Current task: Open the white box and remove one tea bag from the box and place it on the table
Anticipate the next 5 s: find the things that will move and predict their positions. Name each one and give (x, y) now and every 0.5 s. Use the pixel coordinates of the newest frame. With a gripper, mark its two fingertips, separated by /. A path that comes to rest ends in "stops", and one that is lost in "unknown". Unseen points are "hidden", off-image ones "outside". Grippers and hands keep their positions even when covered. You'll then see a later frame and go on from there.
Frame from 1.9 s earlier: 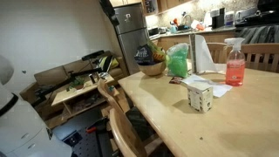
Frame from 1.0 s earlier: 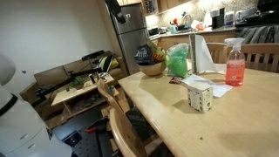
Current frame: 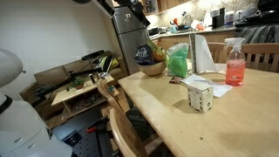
gripper: (143, 11)/(148, 25) (151, 8)/(159, 32) (157, 20)/(162, 42) (168, 30)/(168, 48) (185, 52)/(177, 64) (193, 60)/(181, 71) (194, 62)/(181, 73) (196, 66)/(183, 76) (199, 70)/(184, 79) (200, 71)/(185, 80) (200, 76)/(185, 84)

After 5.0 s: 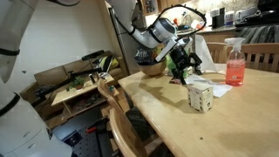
white tea box: (200, 97) (200, 97) (200, 97) (200, 97) (201, 97) (202, 98) (203, 98) (206, 94) (210, 90) (202, 85) (192, 86)
gripper: (200, 76)/(185, 84) (201, 76)/(186, 85) (203, 76)/(188, 85) (205, 76)/(189, 85) (205, 76)/(189, 85) (206, 74)/(190, 84) (205, 76)/(195, 83) (202, 77)/(201, 78) (203, 69)/(203, 69) (198, 65)/(198, 65) (186, 63)/(186, 63)

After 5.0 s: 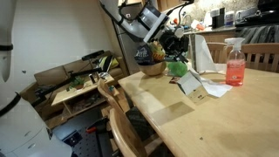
white tea box: (192, 86) (181, 93) (182, 101) (183, 109) (183, 112) stops
gripper: (186, 63)/(186, 63) (174, 63)/(174, 63) (173, 76)/(173, 76) (176, 84)/(176, 85) (183, 81)/(180, 82) (189, 68)/(175, 78) (170, 60)/(163, 68) (158, 75)/(158, 76) (155, 84)/(155, 84) (155, 84)/(155, 84) (160, 87)/(160, 87)

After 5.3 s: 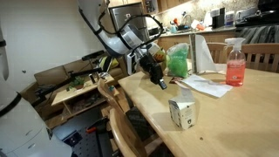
white tea box: (182, 112) (182, 112) (182, 112) (182, 112) (183, 111) (183, 111) (185, 110) (189, 107) (189, 107) (187, 108) (181, 112)
gripper: (165, 89)/(165, 89) (173, 93)/(173, 93) (182, 97)/(182, 97) (182, 91)/(182, 92) (189, 85)/(189, 85) (193, 85)/(193, 85) (197, 89)/(197, 89) (201, 92)/(201, 92) (201, 93)/(200, 93) (196, 97)/(196, 97) (188, 104)/(188, 104)

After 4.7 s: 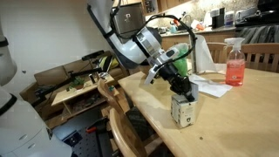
white tea box: (184, 110) (180, 113) (178, 114) (178, 114) (178, 114) (178, 114) (178, 114) (178, 114) (179, 114) (173, 113) (172, 108)
gripper: (192, 101)/(192, 101) (186, 104)/(186, 104) (182, 99)/(182, 99) (181, 86)/(181, 86) (186, 79)/(186, 80) (181, 79)/(178, 83) (180, 76)/(171, 88) (187, 81)/(172, 94) (193, 88)/(182, 96) (196, 94)/(194, 95) (197, 96)/(197, 96)

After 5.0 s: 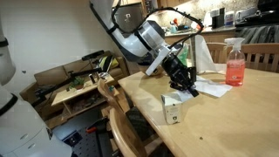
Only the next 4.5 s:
white tea box: (172, 108) (171, 108) (170, 109) (171, 109) (172, 109) (171, 109) (169, 110) (166, 111) stops
gripper: (197, 96)/(197, 96) (196, 97)/(196, 97) (195, 98)/(194, 98) (197, 102)/(197, 102) (199, 101)/(199, 101) (199, 101)/(199, 101) (201, 97)/(193, 103) (204, 90)/(187, 104) (201, 84)/(186, 99) (179, 75)/(170, 90)

